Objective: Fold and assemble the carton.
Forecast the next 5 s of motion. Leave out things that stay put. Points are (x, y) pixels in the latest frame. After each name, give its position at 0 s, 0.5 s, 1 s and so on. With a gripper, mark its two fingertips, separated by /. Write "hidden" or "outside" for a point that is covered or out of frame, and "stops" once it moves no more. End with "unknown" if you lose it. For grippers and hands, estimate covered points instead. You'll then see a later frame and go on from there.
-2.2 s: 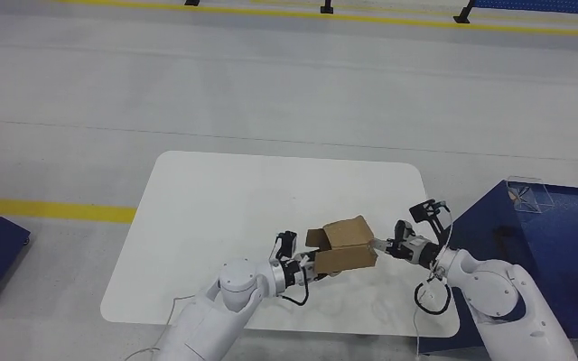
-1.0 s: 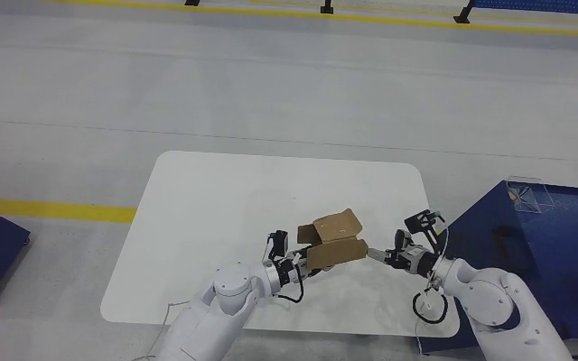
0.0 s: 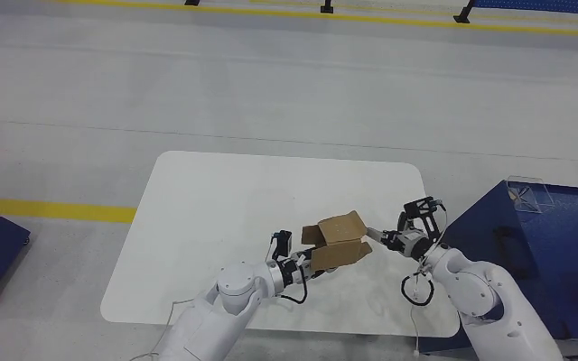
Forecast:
robot's right gripper: (363, 231)/(399, 219) (350, 228)/(392, 212) (345, 241)/(385, 222) (340, 242)/(380, 223) (343, 237)/(383, 220) (363, 241)/(401, 229) (356, 253)/(383, 240) (359, 243)/(386, 231) (354, 245)/(383, 231) (351, 246)/(380, 233) (352, 250)/(381, 239)

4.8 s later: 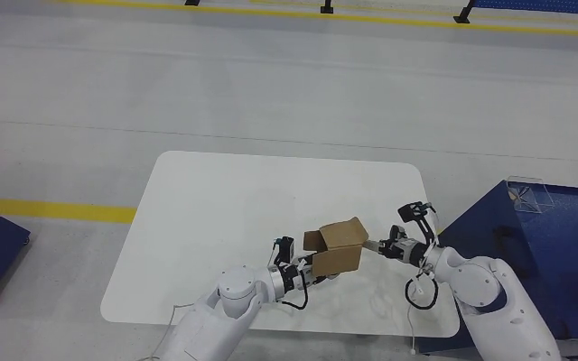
brown cardboard carton: (337, 248) (337, 247) (338, 248) (338, 248) (338, 248) (335, 242) (332, 235) (309, 261) (309, 267) stops
robot's left gripper: (340, 260)/(340, 260) (341, 260)/(341, 259) (342, 259)/(342, 259) (342, 259)/(342, 259) (342, 259)/(342, 259) (344, 257)/(344, 256) (346, 250)/(345, 249) (321, 277)/(320, 277) (333, 280)/(316, 269) (354, 284)/(314, 236) (339, 301)/(321, 247)
robot's right gripper: (360, 243)/(390, 233) (360, 235)/(387, 228) (410, 194)/(428, 204) stops

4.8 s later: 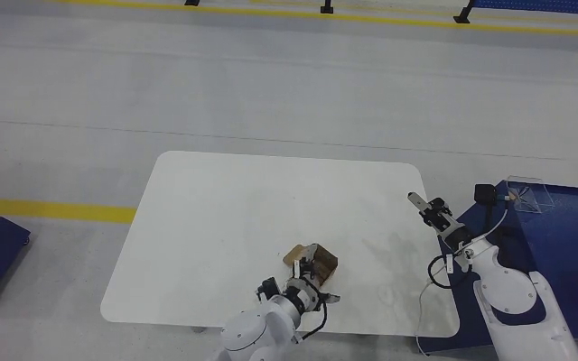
brown cardboard carton: (313, 266) (313, 266) (313, 266) (313, 266) (313, 266) (312, 266) (313, 267) (313, 267) (304, 261) (296, 257) (295, 257)
robot's left gripper: (334, 294)/(313, 242) (337, 300)/(319, 247) (302, 310)/(309, 258) (288, 325)/(310, 277) (287, 316)/(309, 268) (292, 314)/(316, 268) (300, 314)/(322, 267) (303, 301)/(320, 257) (303, 302)/(320, 257) (303, 302)/(320, 257) (307, 292)/(322, 254)
robot's right gripper: (409, 194)/(428, 204) (409, 194)/(428, 204) (378, 209)/(413, 216) (335, 240)/(373, 232) (318, 257)/(356, 243) (317, 253)/(357, 243) (319, 244)/(358, 236) (347, 267)/(383, 251) (325, 257)/(362, 245) (312, 240)/(349, 232) (323, 220)/(359, 213)

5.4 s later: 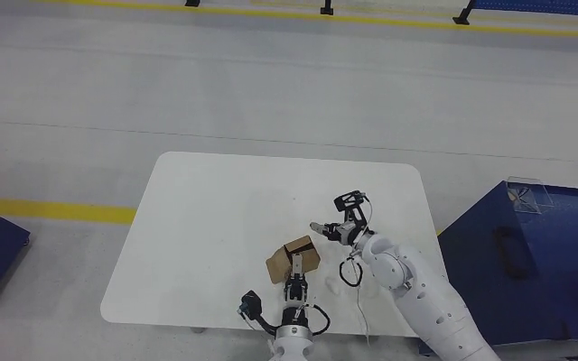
brown cardboard carton: (295, 258) (295, 259) (296, 259) (297, 259) (293, 259) (291, 257) (294, 257) (297, 258) (300, 259) (301, 258) (312, 259)
robot's left gripper: (296, 285)/(298, 253) (295, 284)/(291, 260) (291, 281)/(277, 259) (285, 277)/(268, 256) (273, 271)/(257, 253) (256, 259)/(239, 249) (273, 255)/(261, 247) (298, 263)/(288, 255) (290, 257)/(278, 256) (262, 249)/(258, 237) (289, 262)/(293, 244)
robot's right gripper: (309, 225)/(346, 212) (298, 238)/(334, 218) (295, 243)/(331, 221) (295, 244)/(332, 221) (294, 246)/(330, 222) (293, 248)/(329, 224) (304, 236)/(342, 217) (325, 219)/(363, 208) (329, 218)/(366, 207) (324, 242)/(358, 221) (323, 233)/(359, 215)

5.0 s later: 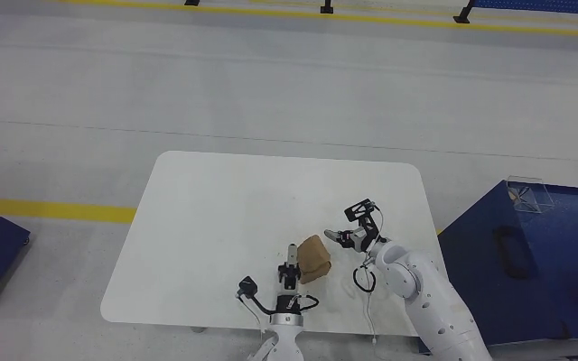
robot's left gripper: (289, 262)/(293, 244) (296, 266)/(303, 249) (289, 266)/(307, 244) (297, 266)/(310, 252) (300, 266)/(312, 254) (302, 267)/(314, 255) (301, 268)/(313, 256) (300, 268)/(311, 257) (300, 269)/(310, 257) (285, 268)/(308, 248) (279, 261)/(320, 255)
robot's right gripper: (323, 233)/(359, 215) (323, 233)/(359, 215) (326, 228)/(363, 212) (325, 236)/(359, 215) (322, 240)/(357, 219) (323, 238)/(358, 220) (319, 241)/(354, 222) (318, 241)/(353, 222) (317, 240)/(350, 220) (316, 243)/(351, 224) (321, 235)/(356, 218)

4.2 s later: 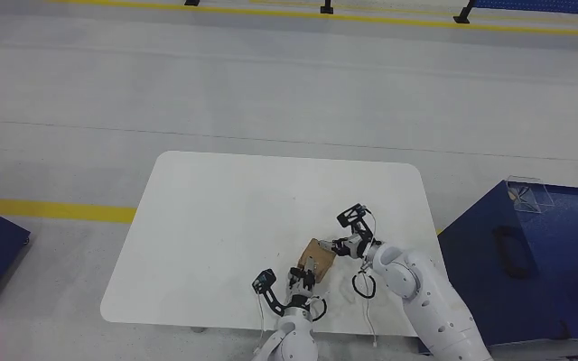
brown cardboard carton: (316, 261) (316, 260) (315, 260) (315, 259) (315, 259) (322, 258) (318, 261) (309, 251) stops
robot's left gripper: (299, 269)/(310, 257) (280, 263)/(315, 251) (271, 255)/(320, 255) (291, 253)/(334, 283) (294, 253)/(330, 278) (306, 256)/(330, 268) (301, 264)/(318, 260) (271, 261)/(308, 255) (255, 245)/(300, 241) (279, 247)/(294, 248) (283, 246)/(298, 247)
robot's right gripper: (318, 244)/(351, 224) (316, 241)/(350, 222) (322, 235)/(357, 219) (324, 234)/(359, 219) (324, 234)/(359, 219) (324, 234)/(359, 219) (324, 234)/(359, 220) (333, 227)/(370, 216) (333, 227)/(370, 216) (330, 231)/(369, 220) (315, 236)/(351, 220)

